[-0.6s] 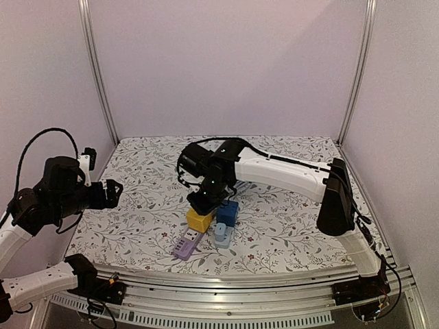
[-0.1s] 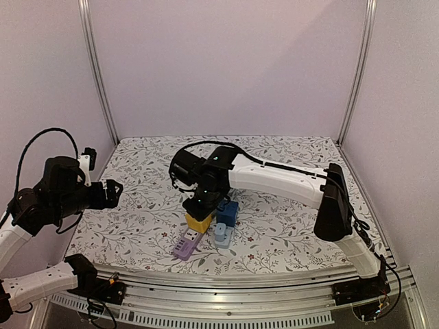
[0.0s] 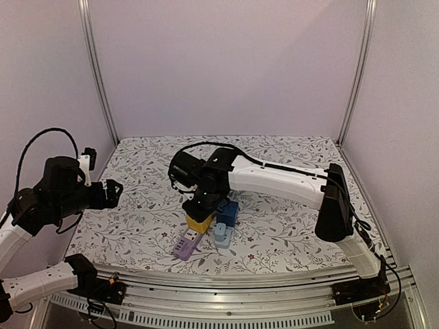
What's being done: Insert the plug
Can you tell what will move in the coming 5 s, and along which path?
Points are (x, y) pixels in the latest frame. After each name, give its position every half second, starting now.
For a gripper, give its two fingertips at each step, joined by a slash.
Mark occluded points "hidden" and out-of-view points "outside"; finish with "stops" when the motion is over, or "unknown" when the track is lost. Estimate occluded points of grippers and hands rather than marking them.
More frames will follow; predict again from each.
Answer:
yellow cube plug adapter: (199, 218) (199, 218) (199, 218) (199, 218) (199, 218) (199, 218) (199, 218) (196, 217) (191, 215) (133, 189) (116, 192)
purple power strip: (190, 240) (190, 240) (190, 240) (190, 240) (190, 240) (190, 240) (190, 240) (187, 238) (181, 234) (131, 209) (117, 212)
coiled white cord: hidden hidden hidden hidden (219, 195) (219, 195) (219, 195) (217, 194) (215, 194) (157, 178) (134, 175)
robot's left gripper: (97, 188)/(123, 188) (97, 188)/(123, 188) (97, 188)/(123, 188) (96, 187)/(122, 188) (101, 184)/(128, 187) (138, 190)/(163, 198) (174, 203)/(198, 214) (191, 212)/(208, 220) (183, 207)/(198, 214) (125, 184)/(140, 185) (110, 191)/(125, 189)
robot's right gripper: (199, 221)/(202, 219) (200, 221)/(202, 218) (199, 218)/(205, 213) (200, 219)/(209, 211) (203, 183)/(226, 168) (227, 179)/(257, 163) (248, 172)/(280, 158) (264, 180)/(296, 167) (267, 179)/(300, 167) (262, 179)/(295, 166) (262, 181)/(294, 168)

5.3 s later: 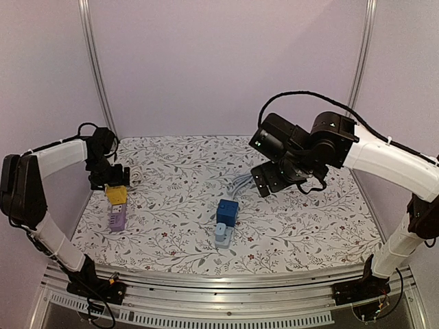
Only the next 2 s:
robot's left gripper: (105, 189)/(128, 185) (95, 160)/(120, 155) (105, 159)/(130, 150) (87, 146)/(105, 138) (84, 150)/(103, 143)
robot's right gripper: (259, 182)/(291, 169) (257, 164)/(291, 150) (253, 119)/(289, 109) (256, 122)/(293, 117) (253, 131)/(288, 126)

